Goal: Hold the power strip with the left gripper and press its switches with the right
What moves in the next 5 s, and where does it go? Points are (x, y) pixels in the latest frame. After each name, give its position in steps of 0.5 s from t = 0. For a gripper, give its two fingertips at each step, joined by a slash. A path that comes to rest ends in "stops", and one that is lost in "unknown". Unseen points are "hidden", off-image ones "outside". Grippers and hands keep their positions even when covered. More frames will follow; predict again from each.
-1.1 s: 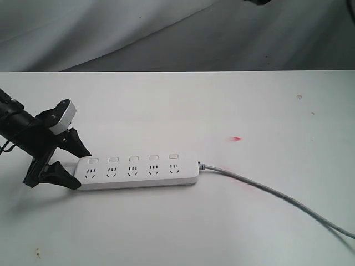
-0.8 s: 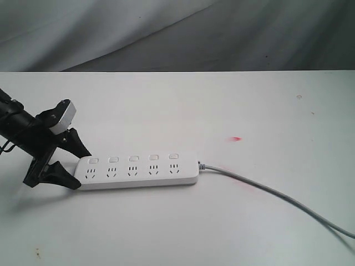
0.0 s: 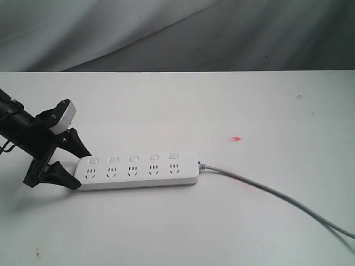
left gripper: (91, 156)/(80, 186) (91, 156)/(80, 186) (91, 156)/(80, 186) (91, 156)/(80, 186) (91, 156)/(80, 186) (91, 156)/(80, 186) (91, 156)/(80, 186) (91, 156)/(80, 186) (89, 147)/(80, 177) (87, 138)/(80, 169) (79, 117)/(74, 143)

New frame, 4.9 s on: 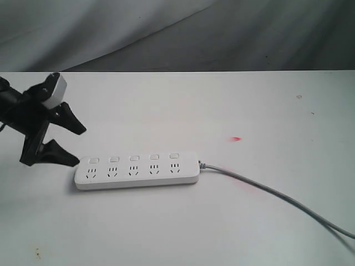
left gripper: (85, 130)/(79, 162) (52, 63)/(50, 70) outside outside outside outside outside outside outside outside outside

